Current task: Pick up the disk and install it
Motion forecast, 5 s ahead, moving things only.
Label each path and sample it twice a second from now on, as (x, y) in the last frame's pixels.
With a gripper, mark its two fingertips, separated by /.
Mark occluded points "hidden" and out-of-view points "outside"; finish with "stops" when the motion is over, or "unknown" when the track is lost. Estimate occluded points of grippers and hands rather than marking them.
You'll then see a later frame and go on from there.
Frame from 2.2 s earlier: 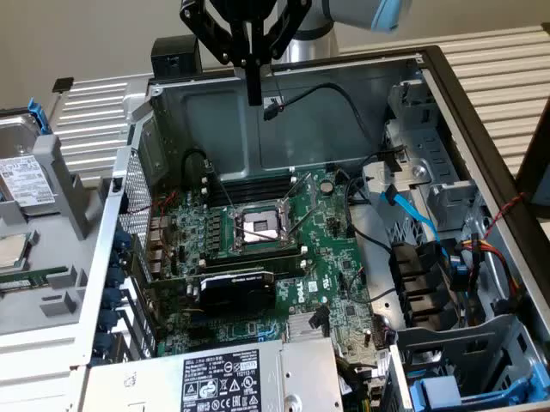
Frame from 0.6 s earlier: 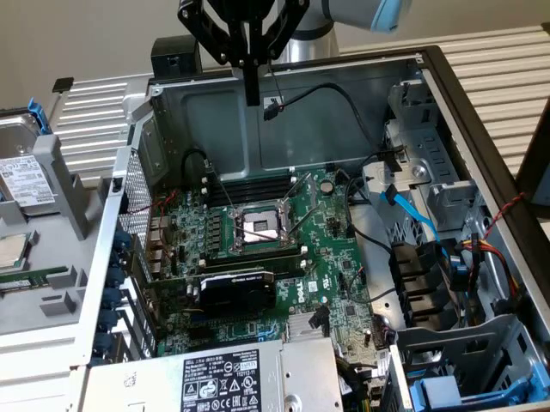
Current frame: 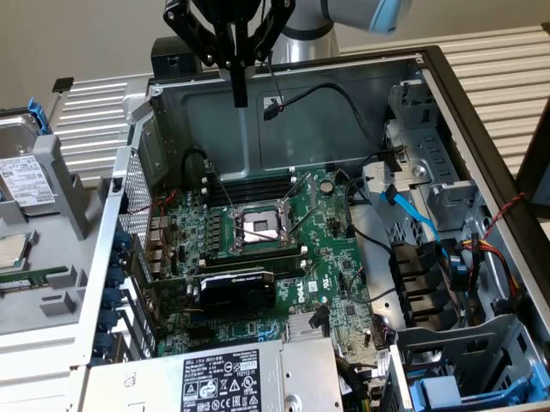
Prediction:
black robot gripper: (238, 107)/(244, 106) (224, 109)/(230, 109) (211, 111)/(217, 110) (202, 111)/(209, 111) (193, 112)/(200, 112) (185, 112)/(192, 112) (178, 112)/(185, 112) (173, 111)/(180, 111) (167, 111)/(174, 110) (161, 110)/(168, 109) (152, 109)/(159, 108)

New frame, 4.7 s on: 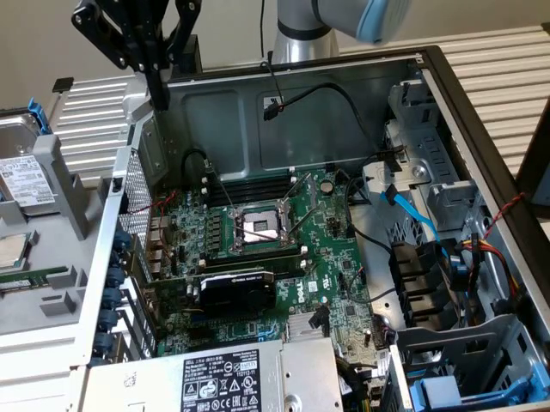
black robot gripper: (159, 110)/(166, 109) (147, 109)/(154, 108) (130, 111)/(137, 110) (112, 113)/(119, 112) (92, 116)/(99, 115) (73, 117)/(79, 116) (57, 116)/(64, 115) (43, 114)/(50, 113) (31, 109)/(38, 108) outside outside

